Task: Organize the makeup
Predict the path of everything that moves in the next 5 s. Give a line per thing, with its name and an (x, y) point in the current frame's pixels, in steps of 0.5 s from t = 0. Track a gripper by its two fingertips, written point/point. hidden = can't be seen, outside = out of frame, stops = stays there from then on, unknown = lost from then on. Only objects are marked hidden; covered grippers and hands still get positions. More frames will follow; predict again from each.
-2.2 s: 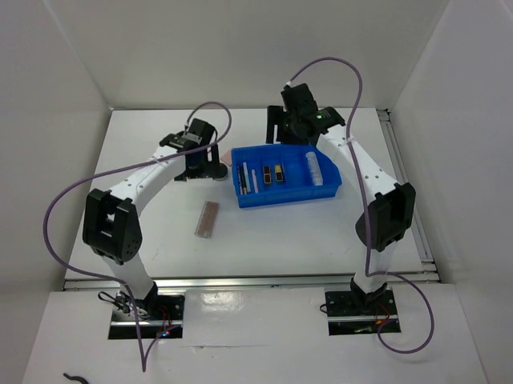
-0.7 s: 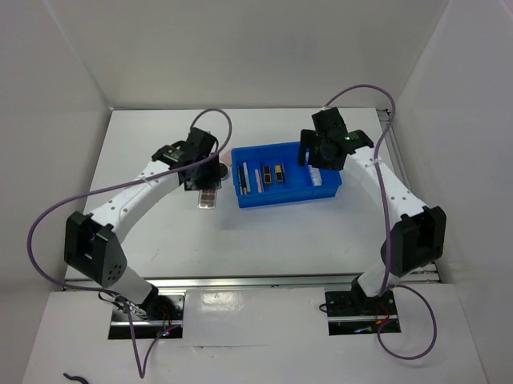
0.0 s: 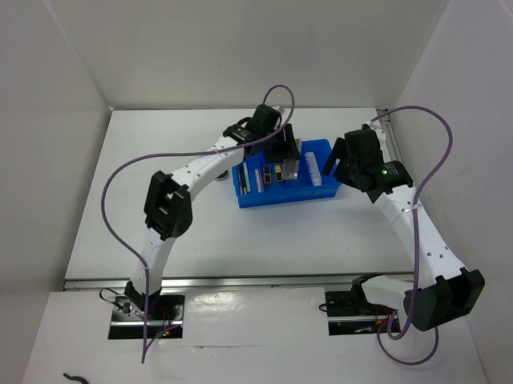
brown eyeshadow palette: (292, 159) (298, 162) (293, 170) (297, 171) stops
round black-lidded jar: (219, 171) hidden hidden (219, 171) (219, 171) (218, 171) (215, 169) (230, 160) (289, 151) (296, 161) (298, 165)
robot's left gripper: (284, 161)/(299, 157) (293, 162)/(307, 157) (286, 162)/(307, 155) (225, 150)/(248, 146) (193, 173)/(217, 169) (205, 169)/(228, 166) (210, 173)/(228, 171) (206, 150)/(226, 149) (283, 155)/(301, 158) (284, 156)/(304, 158) (266, 147)/(281, 148)
robot's right gripper: (328, 169)/(351, 179) (331, 175)/(354, 185) (330, 175)/(352, 185) (325, 175)/(347, 184) (318, 170)/(340, 179) (315, 168)/(337, 176) (313, 167)/(335, 175) (315, 164)/(337, 172) (325, 161)/(348, 171) (334, 163)/(356, 173) (333, 164)/(356, 175)

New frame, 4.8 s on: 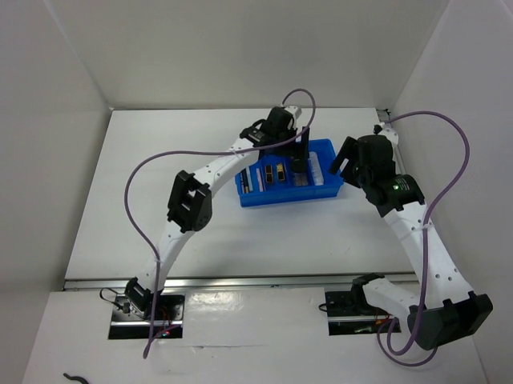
brown eyeshadow palette: (299, 171) (299, 171) (303, 171) (319, 171) stops
round black-lidded jar: (298, 165) (298, 165) (301, 165) (317, 165) (320, 165) (320, 165) (320, 165) (320, 165) hidden hidden hidden
pink square compact: hidden (228, 158) (229, 158) (231, 158) (229, 158) (227, 158) (227, 150) (291, 157) (319, 168) stops
blue organizer tray: (288, 173) (288, 173) (291, 173) (307, 172) stops
robot's left gripper: (285, 153)/(307, 155) (226, 123)/(226, 123) (235, 164)/(235, 164) (228, 151)/(251, 153) (221, 155)/(242, 162) (222, 152)/(235, 156) (219, 152)/(233, 154) (287, 148)/(300, 150) (313, 163)/(326, 163) stops
robot's right gripper: (333, 164)/(356, 174) (331, 165)/(353, 175) (328, 165)/(350, 175) (325, 166)/(347, 176) (323, 167)/(344, 177) (322, 167)/(344, 177) (323, 166)/(345, 176) (334, 165)/(356, 176) (345, 167)/(367, 180) (351, 170)/(373, 184) (351, 171)/(373, 185)

